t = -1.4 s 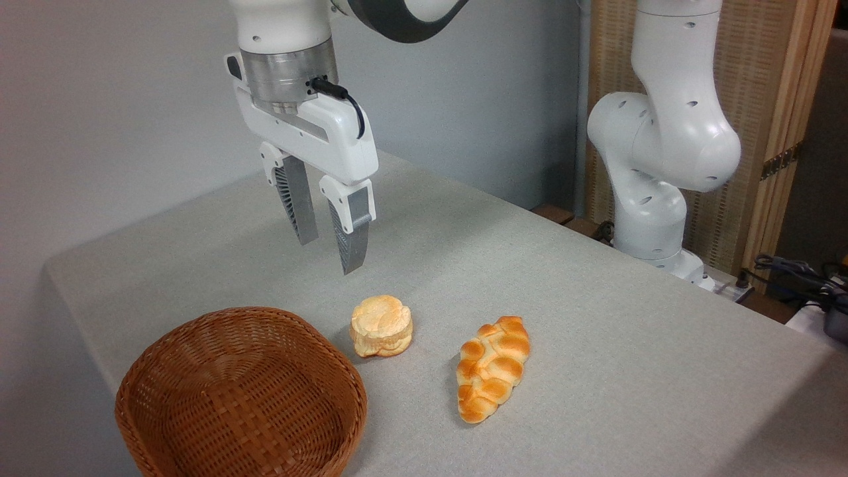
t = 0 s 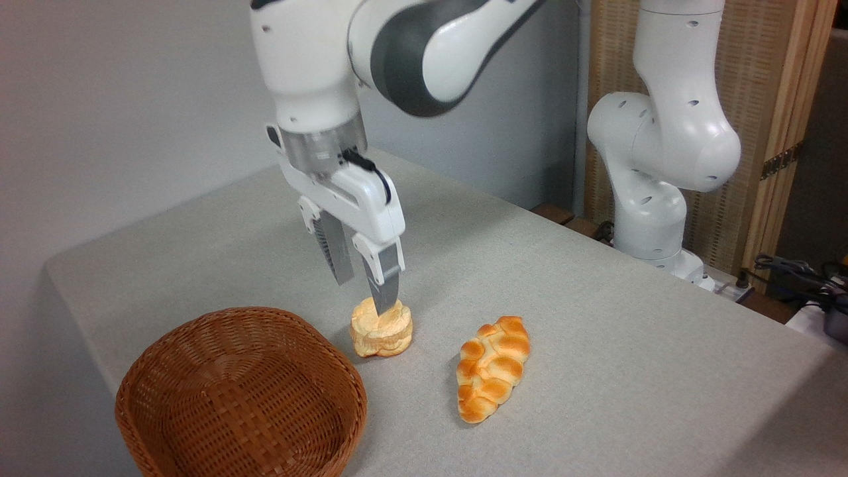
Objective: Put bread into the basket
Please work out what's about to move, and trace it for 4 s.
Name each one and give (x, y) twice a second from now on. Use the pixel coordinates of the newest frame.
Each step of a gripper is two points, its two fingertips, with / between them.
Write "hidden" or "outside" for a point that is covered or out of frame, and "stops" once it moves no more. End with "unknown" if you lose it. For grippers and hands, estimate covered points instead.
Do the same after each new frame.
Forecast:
round pale bread roll: (382, 326) (382, 326) (382, 326) (377, 313) (372, 301) (312, 279) (272, 299) (263, 347) (266, 360)
white gripper with gray fingers: (346, 280)/(386, 310) (363, 305)/(400, 334) (368, 317)/(403, 344) (365, 305)/(395, 329) (361, 293)/(387, 313) (302, 268)/(325, 289) (265, 287)/(286, 309) (255, 286)/(283, 322) (266, 263)/(302, 298)

